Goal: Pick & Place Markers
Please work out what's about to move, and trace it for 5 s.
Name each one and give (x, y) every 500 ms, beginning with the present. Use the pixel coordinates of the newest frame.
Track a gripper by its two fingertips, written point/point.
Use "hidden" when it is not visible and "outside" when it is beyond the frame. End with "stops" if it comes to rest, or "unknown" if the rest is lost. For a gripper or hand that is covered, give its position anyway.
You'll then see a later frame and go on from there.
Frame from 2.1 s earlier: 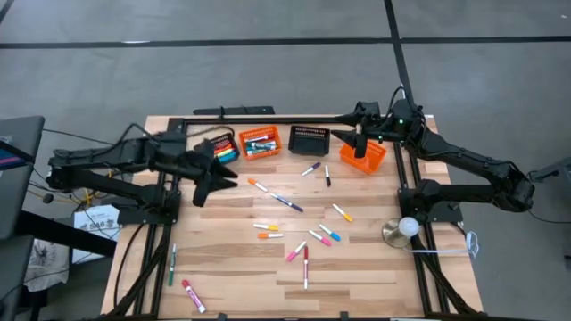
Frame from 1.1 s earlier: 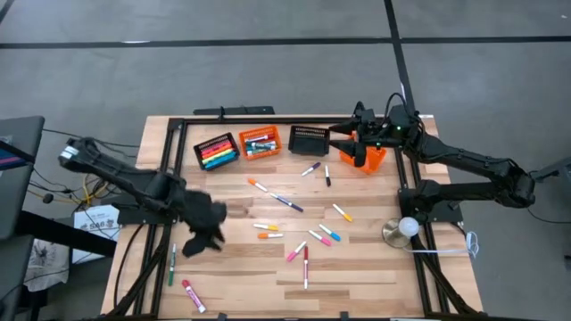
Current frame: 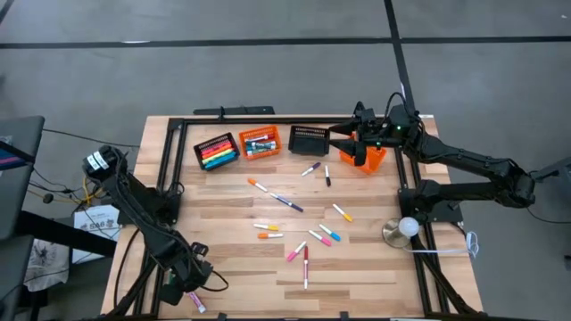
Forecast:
thick magenta dry-erase marker: (194, 296) (194, 296) (194, 296) (194, 296) (194, 296) (194, 296) (195, 295) hidden hidden (228, 259) (245, 229)
robot's left gripper: (193, 279)/(188, 288) (194, 289)/(187, 297) (196, 287)/(191, 295) (189, 292)/(183, 300) (191, 292)/(185, 300) (194, 293)/(189, 300) (196, 292)/(193, 295) (200, 289)/(197, 292) (202, 288)/(199, 291) (223, 264)/(221, 267) (245, 228)/(244, 231)

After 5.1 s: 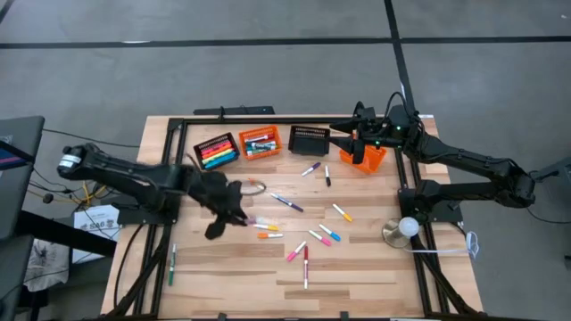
thick magenta dry-erase marker: (249, 221) (239, 200) (240, 196) (277, 182) (266, 141) (262, 123) (261, 139) stops
robot's left gripper: (248, 222)/(246, 225) (241, 203)/(238, 206) (242, 199)/(238, 202) (277, 184)/(276, 187) (266, 140)/(267, 143) (263, 122)/(263, 125) (261, 139)/(261, 141) (261, 140)/(261, 142) (261, 142)/(262, 146) (262, 141)/(262, 146) (260, 126)/(261, 136)

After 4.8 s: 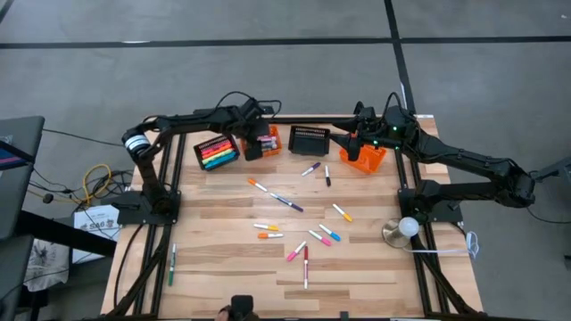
robot's left gripper: (261, 136)/(262, 144) (261, 122)/(264, 131) (265, 154)/(266, 163) (262, 188)/(263, 196) (244, 218)/(246, 222) (233, 229)/(236, 232) (202, 243)/(207, 245) (187, 255)/(193, 257) (183, 258)/(189, 259) (177, 259)/(183, 261) (175, 262)/(181, 264)

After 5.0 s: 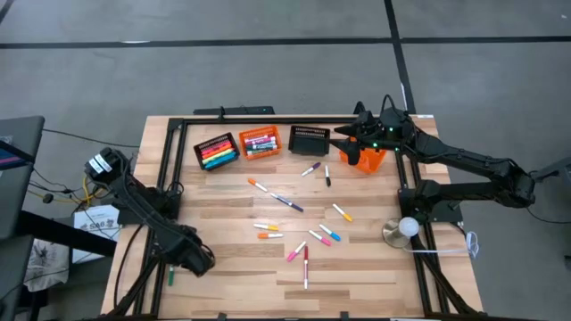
thin green marker: (172, 265) (172, 265) (172, 265) (172, 265) (174, 266) (183, 268) (191, 268) (196, 268) (206, 264) (243, 259) (287, 256)
robot's left gripper: (175, 262)/(181, 264) (171, 265)/(178, 266) (171, 265)/(178, 266) (170, 263)/(180, 265) (173, 265)/(182, 267) (181, 267)/(188, 268) (192, 265)/(195, 265) (196, 263)/(198, 263) (203, 263)/(204, 263) (228, 253)/(229, 253) (246, 239)/(246, 239)

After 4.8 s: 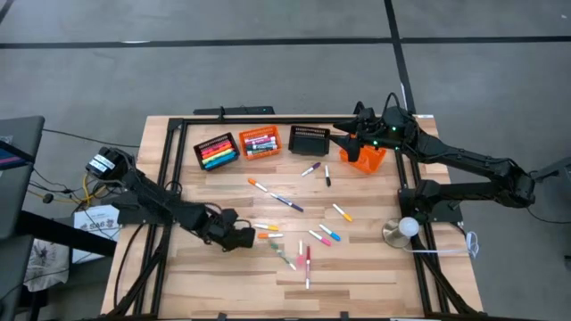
thin green marker: (283, 256) (294, 255) (305, 254) stops
thin red marker: (308, 267) (323, 270) (338, 273) (350, 276) (359, 281) (366, 284) (372, 287) (375, 289) (376, 290) (376, 289) (370, 285)
robot's left gripper: (243, 244)/(243, 244) (249, 236)/(250, 236) (258, 233)/(261, 235) (262, 233)/(266, 235) (262, 232)/(266, 235) (263, 230)/(267, 232) (263, 230)/(267, 233) (263, 230)/(267, 233) (263, 230)/(267, 233) (263, 230)/(267, 233) (273, 233)/(276, 236)
robot's right gripper: (328, 135)/(332, 126) (328, 137)/(332, 127) (327, 154)/(330, 143) (328, 194)/(325, 180) (338, 231)/(334, 217) (342, 253)/(335, 238) (377, 272)/(366, 259) (385, 285)/(372, 274) (377, 292)/(365, 280) (370, 286)/(359, 273) (363, 281)/(355, 270)

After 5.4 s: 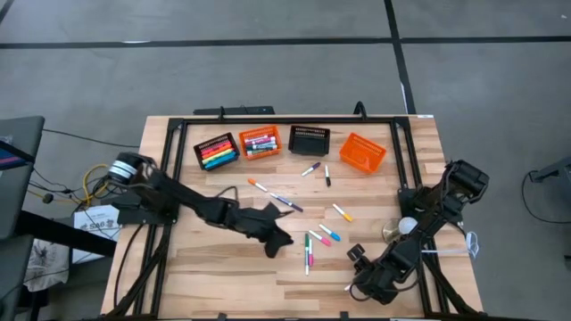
thin red marker: (366, 282) (362, 278) (351, 269) (339, 260) (328, 238) (315, 198) (303, 157) (303, 132) (308, 131) (313, 135) (312, 136)
robot's left gripper: (291, 238)/(293, 242) (285, 239)/(287, 244) (252, 217)/(256, 221) (238, 214)/(241, 217) (237, 214)/(240, 218) (236, 215)/(240, 218) (237, 215)/(240, 218) (238, 211)/(242, 214) (240, 206)/(243, 209) (241, 202)/(244, 205) (241, 201)/(245, 204)
robot's right gripper: (357, 276)/(352, 269) (353, 271)/(351, 268) (347, 269)/(347, 267) (330, 261)/(330, 260) (322, 247)/(321, 246) (301, 191)/(301, 189) (301, 157)/(301, 155) (299, 129)/(300, 127) (304, 133)/(305, 132) (308, 137)/(309, 136) (307, 139)/(308, 138)

